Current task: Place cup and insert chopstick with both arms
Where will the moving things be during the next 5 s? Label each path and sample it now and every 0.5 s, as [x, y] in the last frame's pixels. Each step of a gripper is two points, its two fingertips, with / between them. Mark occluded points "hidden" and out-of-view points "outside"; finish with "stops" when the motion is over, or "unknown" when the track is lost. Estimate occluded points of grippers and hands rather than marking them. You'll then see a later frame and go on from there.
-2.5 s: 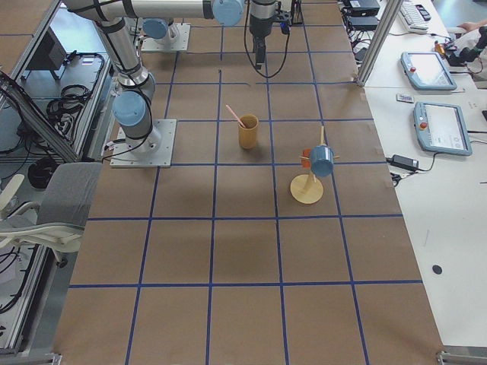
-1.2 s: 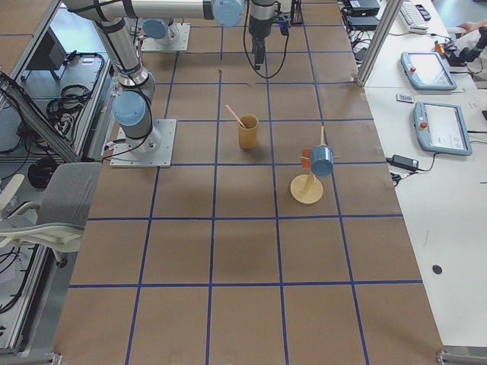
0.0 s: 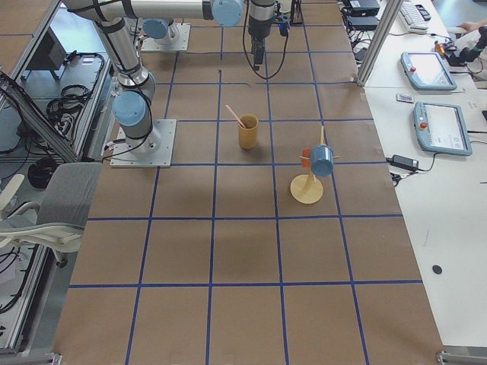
light blue cup: hidden hidden hidden [256, 20] [256, 20] [256, 20] [257, 21] [259, 23] hidden hidden [254, 74]
pink chopstick: [239, 120] [239, 120] [239, 120] [239, 120] [240, 121] [240, 122] [241, 123] [242, 122] [242, 118] [243, 108] [244, 94]
left gripper: [256, 71]/[256, 68] [251, 98]/[251, 94] [238, 112]/[238, 108] [227, 120]/[228, 116] [227, 119]/[229, 115] [228, 117]/[229, 114] [228, 115]/[229, 113] [229, 112]/[229, 109] [230, 105]/[230, 103] [230, 93]/[231, 91] [231, 78]/[232, 76]
right gripper: outside outside outside [256, 16]/[256, 12] [256, 17]/[256, 13] [256, 18]/[256, 14] [257, 20]/[257, 17] [258, 27]/[258, 24] [257, 43]/[257, 40] [256, 56]/[256, 53] [255, 69]/[255, 66]

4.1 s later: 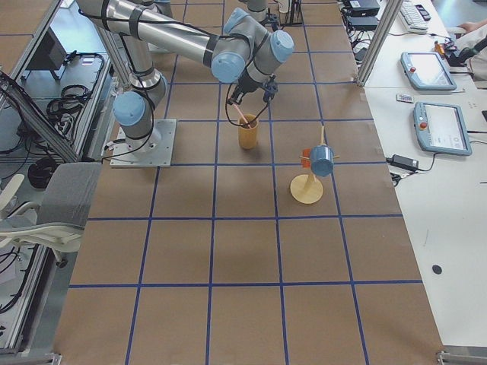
pink chopstick: [243, 117] [244, 104] [244, 90] [248, 77] [251, 66] [253, 65] [256, 64] [257, 65] [257, 67] stops
left gripper: [230, 103]/[231, 101] [231, 88]/[231, 86] [232, 74]/[233, 72] [238, 62]/[239, 60] [244, 51]/[245, 50] [249, 50]/[250, 48] [255, 48]/[255, 46] [258, 49]/[259, 48] [260, 49]/[260, 47] [264, 46]/[262, 43] [262, 53]/[260, 50]
right gripper: [257, 48]/[257, 45] [256, 60]/[256, 57] [254, 71]/[254, 68] outside outside outside outside outside outside outside outside

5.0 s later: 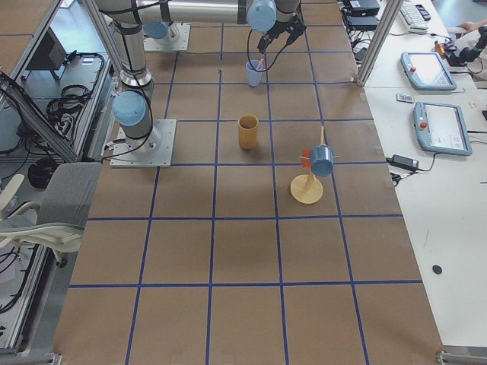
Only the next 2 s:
left gripper: [262, 53]/[259, 50] [265, 57]/[263, 54] [268, 61]/[267, 58] stops

